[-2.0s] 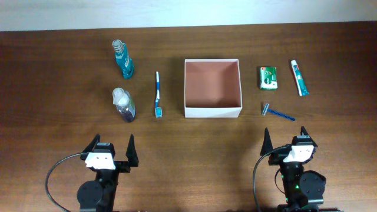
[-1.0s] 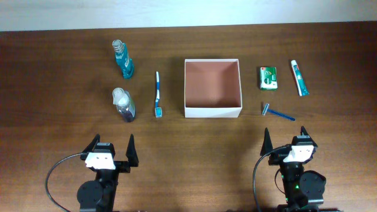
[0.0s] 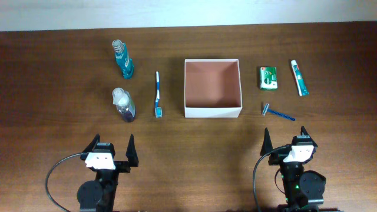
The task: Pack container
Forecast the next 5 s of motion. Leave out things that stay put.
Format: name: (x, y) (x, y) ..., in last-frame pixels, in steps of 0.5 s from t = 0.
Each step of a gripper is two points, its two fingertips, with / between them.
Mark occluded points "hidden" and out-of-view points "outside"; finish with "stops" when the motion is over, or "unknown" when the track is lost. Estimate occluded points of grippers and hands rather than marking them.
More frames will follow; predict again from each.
robot's left gripper: (100, 135)/(131, 135) (100, 135)/(131, 135) (91, 127)/(125, 128) (88, 95)/(125, 100) (96, 78)/(129, 79) (107, 92)/(135, 91) (108, 96)/(136, 95) (105, 98)/(133, 97) (103, 99)/(132, 96) (109, 101)/(132, 98) (108, 98)/(131, 95)

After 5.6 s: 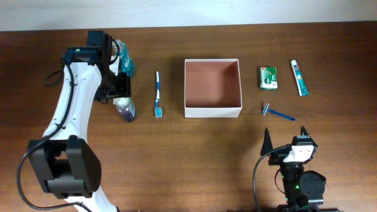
clear pump bottle with purple liquid: (124, 105) (124, 105) (124, 105) (123, 105) (130, 94) (148, 64) (186, 68) (202, 70) (202, 73) (199, 73) (197, 75)
robot's left gripper: (110, 98)/(128, 95) (111, 97)/(127, 95) (113, 96)/(125, 95) (114, 96)/(124, 95) (117, 93)/(126, 92) (136, 48)/(145, 49) (197, 36)/(207, 39) (210, 45)/(217, 48) (205, 47)/(213, 50) (200, 51)/(207, 52) (198, 50)/(204, 51)

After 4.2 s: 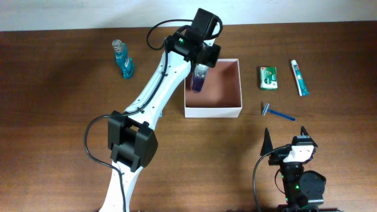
robot's left gripper: (205, 51)/(212, 54) (198, 50)/(203, 51) (194, 51)/(207, 53) (194, 47)/(207, 50) (140, 19)/(156, 19) (102, 30)/(117, 29) (113, 41)/(127, 40) (119, 48)/(132, 48) (119, 50)/(132, 50) (120, 51)/(129, 51) (119, 48)/(128, 48)

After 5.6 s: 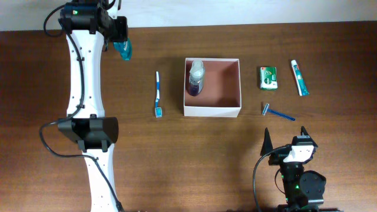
teal mouthwash bottle: (121, 42) (158, 23) (197, 14) (239, 48) (229, 60) (219, 66) (213, 68) (210, 69) (207, 69) stops
robot's left gripper: (116, 34)/(123, 34) (151, 8)/(161, 10) (191, 2)/(201, 6) (234, 34)/(243, 40) (227, 44)/(235, 49) (219, 53)/(227, 57) (210, 55)/(218, 58) (208, 55)/(216, 57) (205, 56)/(213, 58) stops

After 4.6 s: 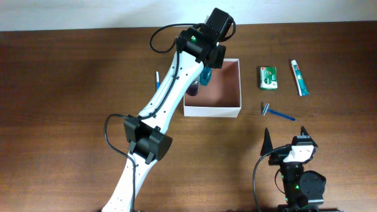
robot's left gripper: (205, 56)/(213, 57) (204, 57)/(212, 59) (204, 60)/(212, 62) (204, 60)/(214, 62) (204, 58)/(215, 60) (202, 29)/(219, 32) (118, 21)/(151, 20) (72, 40)/(103, 30) stops
robot's right gripper: (267, 129)/(298, 128) (267, 129)/(298, 128) (267, 129)/(298, 128) (267, 129)/(299, 128) (267, 129)/(298, 128) (267, 129)/(298, 128) (267, 129)/(298, 128) (267, 129)/(298, 128) (263, 128)/(294, 125) (271, 114)/(309, 105) (276, 59)/(309, 56)

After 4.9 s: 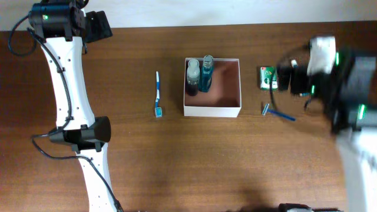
robot's right gripper: (278, 66)/(311, 62) (265, 60)/(292, 59) (260, 69)/(285, 68) (260, 73)/(285, 75) (258, 77)/(283, 79) (259, 77)/(283, 79) (259, 77)/(283, 79) (259, 78)/(283, 79) (256, 79)/(280, 79) stops

